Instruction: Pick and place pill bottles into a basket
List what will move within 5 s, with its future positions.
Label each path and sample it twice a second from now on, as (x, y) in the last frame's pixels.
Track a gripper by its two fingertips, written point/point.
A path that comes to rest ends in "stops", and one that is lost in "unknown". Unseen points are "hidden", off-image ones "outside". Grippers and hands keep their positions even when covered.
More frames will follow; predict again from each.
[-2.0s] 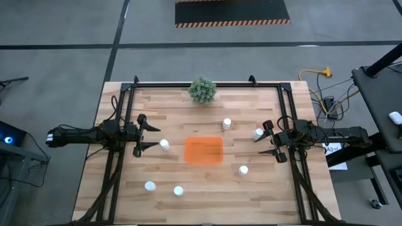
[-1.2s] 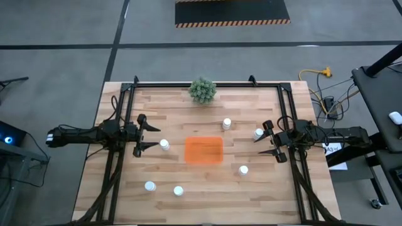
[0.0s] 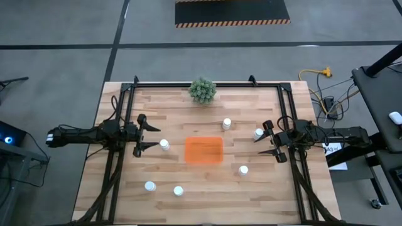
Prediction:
robot's right gripper: (258, 152)/(254, 142) (257, 152)/(254, 142) (257, 152)/(255, 143) (259, 151)/(255, 141) (264, 147)/(260, 137) (264, 139)/(261, 128) (263, 130)/(264, 120) (262, 131)/(263, 122) (261, 132)/(262, 123) (259, 135)/(259, 126) (258, 137)/(258, 129)

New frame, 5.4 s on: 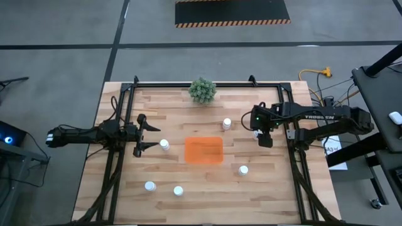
white pill bottle: (258, 134) (258, 134) (258, 134) (257, 134) (257, 130) (252, 131) (243, 138) hidden hidden hidden hidden
robot's right gripper: (257, 137)/(257, 128) (257, 136)/(257, 127) (257, 138)/(257, 130) (257, 136)/(257, 131) (256, 133)/(256, 128) (255, 134)/(255, 128) (246, 140)/(246, 134) (232, 148)/(230, 141) (223, 153)/(220, 147) (218, 157)/(215, 152) (216, 159)/(214, 153)

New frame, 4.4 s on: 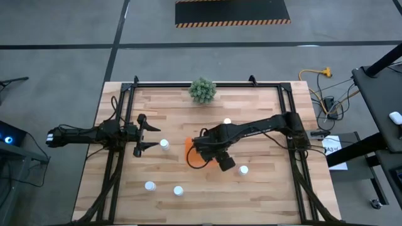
robot's right gripper: (218, 157)/(216, 151) (217, 159)/(214, 153) (217, 160)/(213, 153) (217, 160)/(213, 153) (218, 158)/(214, 150) (225, 162)/(222, 154) (232, 176)/(228, 167) (241, 172)/(239, 163) (242, 174)/(239, 165) stops

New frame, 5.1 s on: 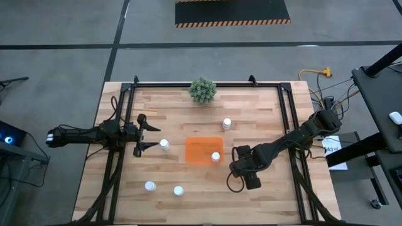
robot's right gripper: (244, 175)/(242, 167) (244, 176)/(242, 168) (244, 176)/(242, 169) (239, 173)/(237, 167) (233, 166)/(231, 159) (231, 153)/(228, 147) (221, 146)/(219, 139) (219, 145)/(217, 139) stops

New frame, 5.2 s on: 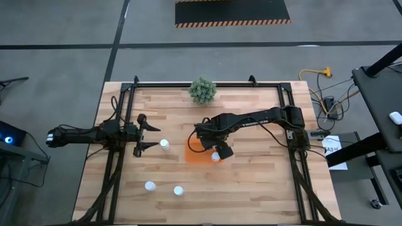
robot's right gripper: (218, 147)/(215, 140) (218, 147)/(215, 140) (219, 147)/(215, 141) (219, 147)/(216, 141) (218, 148)/(215, 141) (218, 149)/(214, 140) (220, 148)/(215, 138) (220, 145)/(216, 135) (223, 135)/(220, 125) (225, 126)/(223, 116) (226, 125)/(225, 116)

